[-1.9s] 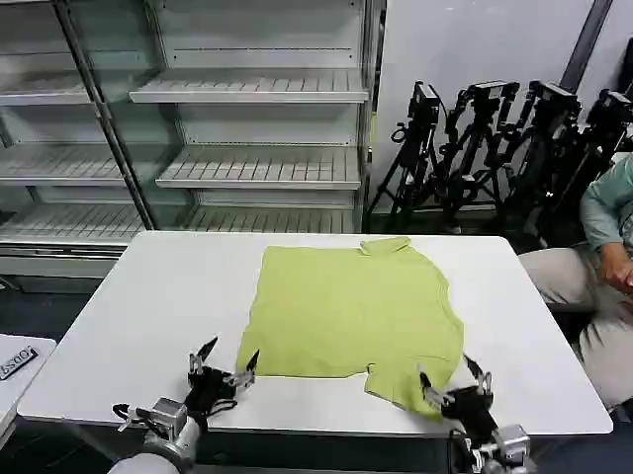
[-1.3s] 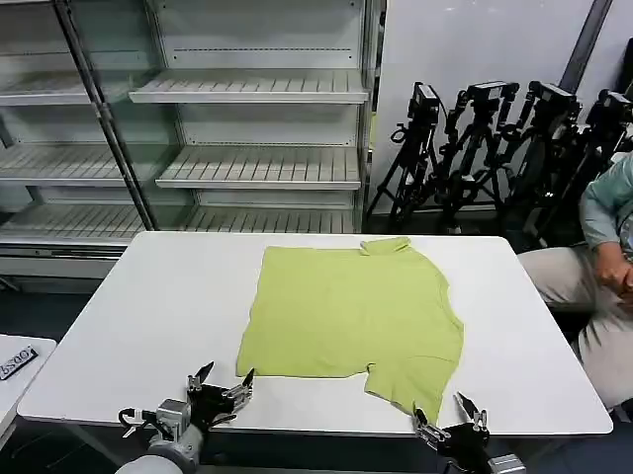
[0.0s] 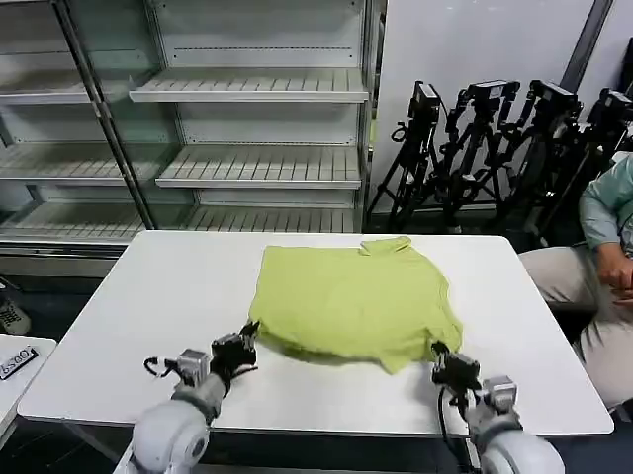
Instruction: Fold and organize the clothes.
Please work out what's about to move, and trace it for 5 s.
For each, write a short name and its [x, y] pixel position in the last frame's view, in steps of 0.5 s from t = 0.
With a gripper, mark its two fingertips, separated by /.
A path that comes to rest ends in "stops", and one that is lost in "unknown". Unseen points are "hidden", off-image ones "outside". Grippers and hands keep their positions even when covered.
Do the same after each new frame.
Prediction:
lime green T-shirt: [354, 303] [351, 295] [348, 290] [346, 295] [344, 300] [339, 327] [335, 343] stops
robot's left gripper: [258, 318]/[258, 318] [237, 289]/[267, 292] [229, 303]/[260, 308] [253, 320]/[254, 320] [248, 336]/[248, 336] [207, 369]/[242, 380] [209, 329]/[245, 339] [225, 286]/[255, 293] [244, 284]/[244, 284] [251, 283]/[252, 284] [248, 280]/[248, 280]
robot's right gripper: [427, 324]/[427, 324] [399, 288]/[430, 283] [411, 300]/[443, 295] [438, 319]/[438, 319] [431, 336]/[431, 336] [417, 380]/[454, 372] [418, 328]/[455, 322] [392, 271]/[422, 268] [396, 268]/[396, 268] [394, 269]/[394, 269] [397, 262]/[397, 262]

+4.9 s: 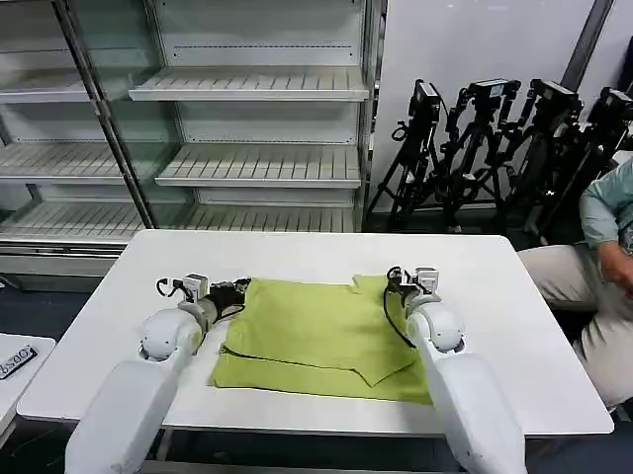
lime green T-shirt: [333, 342] [329, 346] [329, 355] [331, 356] [331, 356] [331, 356] [298, 353] [279, 350] [310, 349] [307, 355] [307, 355]
robot's left gripper: [249, 279]/[249, 279] [241, 296]/[241, 296] [217, 303]/[247, 311] [221, 312]/[252, 320] [234, 336]/[235, 336] [243, 343]/[244, 343] [198, 321]/[198, 321] [203, 290]/[204, 290] [280, 302]/[315, 316] [303, 296]/[340, 309] [246, 328]/[281, 333]
robot's right gripper: [395, 264]/[395, 264] [404, 281]/[404, 281] [402, 308]/[437, 304] [407, 322]/[444, 317] [404, 330]/[442, 324] [405, 333]/[443, 327] [411, 330]/[449, 324] [420, 328]/[458, 322] stops

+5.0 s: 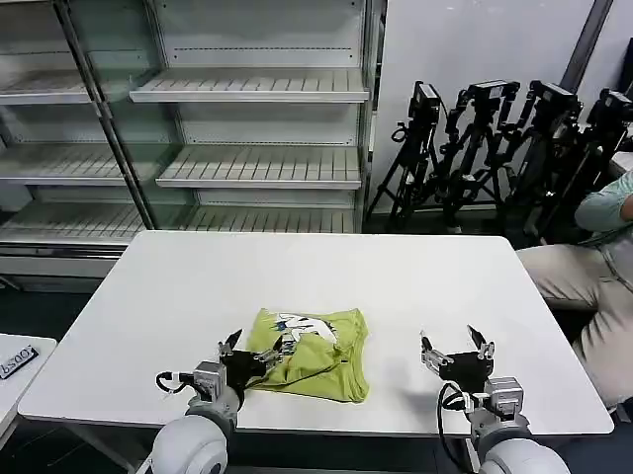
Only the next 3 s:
lime green T-shirt: [307, 355] [307, 355] [229, 344] [151, 333] [170, 339] [248, 346] [277, 353]
robot's left gripper: [246, 328]/[281, 333] [258, 342]/[258, 342] [264, 341]/[264, 341] [132, 310]/[133, 310] [172, 300]/[173, 301] [284, 319]/[321, 330] [328, 286]/[367, 294]
robot's right gripper: [421, 326]/[460, 320] [423, 325]/[461, 319] [420, 325]/[459, 319] [412, 318]/[450, 312] [416, 320]/[454, 314] [418, 304]/[457, 297] [422, 287]/[460, 280]

